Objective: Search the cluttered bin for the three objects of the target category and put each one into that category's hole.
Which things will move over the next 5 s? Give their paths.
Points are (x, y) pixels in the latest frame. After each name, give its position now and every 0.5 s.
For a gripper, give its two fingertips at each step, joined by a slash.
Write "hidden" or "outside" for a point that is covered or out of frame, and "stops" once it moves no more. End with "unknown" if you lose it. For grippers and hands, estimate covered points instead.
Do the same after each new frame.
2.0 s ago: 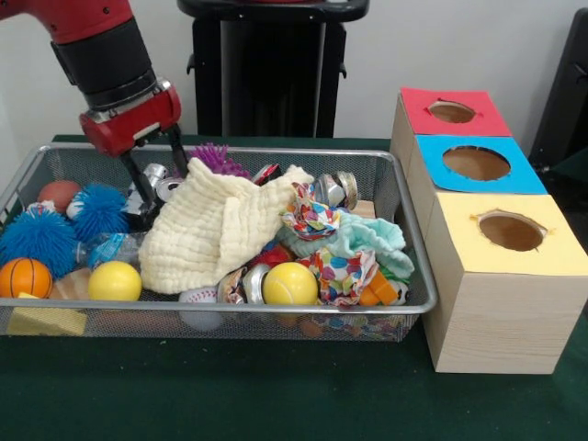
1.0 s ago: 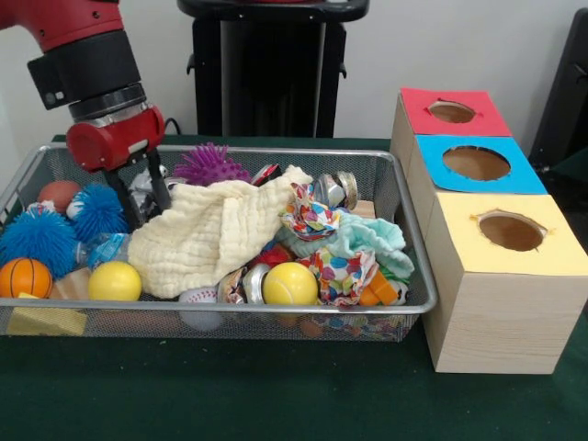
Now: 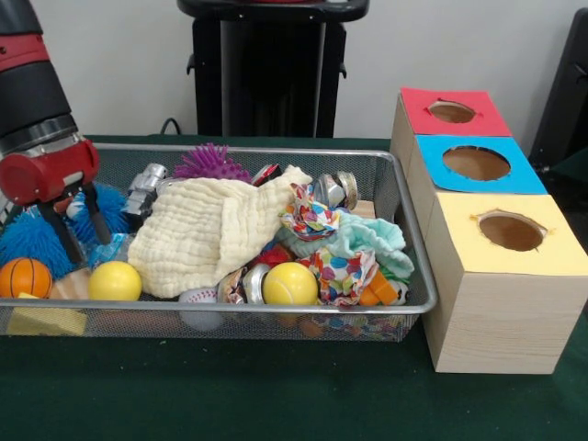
gripper: (108, 250)/(89, 263) (135, 262)/(118, 278) (122, 255)/(106, 271) (100, 248)/(84, 264) (98, 248)/(82, 263) (83, 241)/(66, 257) (92, 221)/(77, 237) (124, 214)/(115, 230) (157, 219)/(149, 236) (149, 222)/(139, 239) (134, 236)/(121, 253)

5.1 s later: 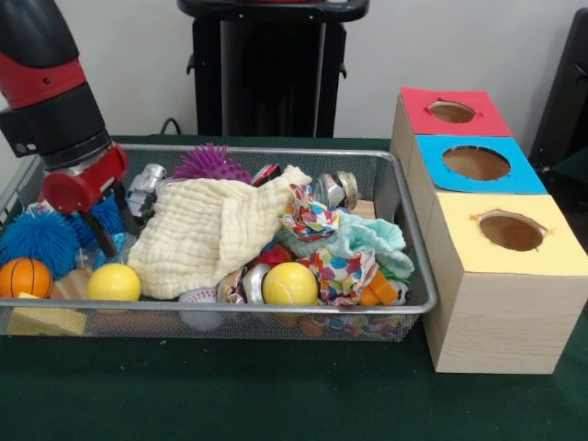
crushed clear plastic bottle with blue label: (111, 251) (110, 250) (105, 248) (104, 244) (101, 241) (96, 238) (110, 249) stops
gripper: (132, 238)/(119, 255) (138, 247)/(123, 265) (130, 246)/(115, 263) (113, 241)/(97, 258) (102, 238)/(86, 255) (89, 232)/(71, 248) (101, 232)/(85, 249) (138, 239)/(125, 257) (170, 255)/(160, 274) (154, 248)/(143, 267) (111, 230)/(96, 248)

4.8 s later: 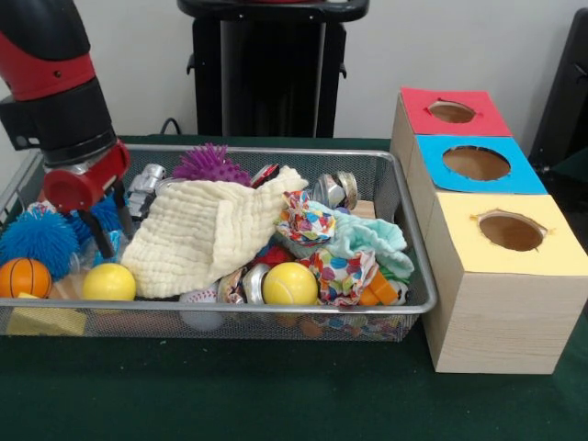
crushed clear plastic bottle with blue label: (107, 249) (108, 248) (108, 248) (108, 248) (111, 249) (114, 250) (114, 252) (114, 252) (106, 224) (95, 173) (118, 122)
gripper: (129, 238)/(116, 257) (97, 223)/(80, 240) (113, 230)/(97, 248) (108, 230)/(93, 248) (112, 238)/(97, 256) (127, 257)/(113, 274) (120, 265)/(114, 271) (121, 265)/(115, 272) (114, 241)/(108, 248) (97, 176)/(90, 182) (108, 121)/(100, 126)

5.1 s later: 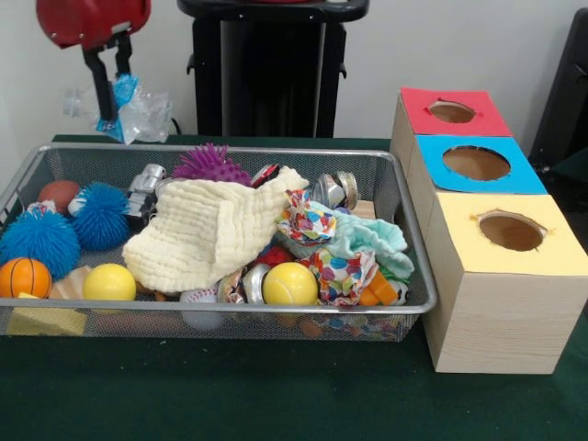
crushed clear plastic bottle with blue label: (124, 112) (183, 102) (244, 88) (278, 61) (301, 28) (319, 8) (334, 10) (364, 26) (417, 38) (452, 57) (467, 82)
gripper: (125, 113)/(118, 118) (191, 101)/(184, 106) (248, 90)/(240, 93) (280, 59)/(272, 59) (298, 19)/(288, 15) outside outside (361, 18)/(352, 8) (411, 30)/(404, 21) (449, 48)/(442, 39) (467, 77)/(461, 70)

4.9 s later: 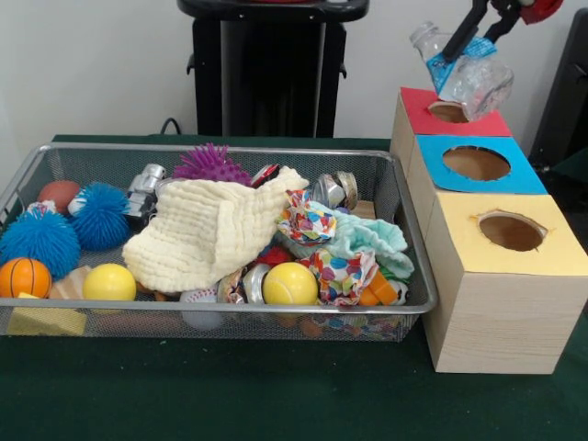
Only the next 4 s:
crushed clear plastic bottle with blue label: (465, 74) (471, 103) (471, 126) (469, 138) (467, 146) (469, 141) (471, 136) stops
gripper: (460, 65)/(454, 57) (469, 94)/(464, 88) (466, 121)/(463, 117) (461, 135)/(459, 132) (464, 143)/(463, 141) (464, 138)/(463, 136) (469, 132)/(468, 130) (470, 131)/(469, 130) (460, 127)/(460, 125)

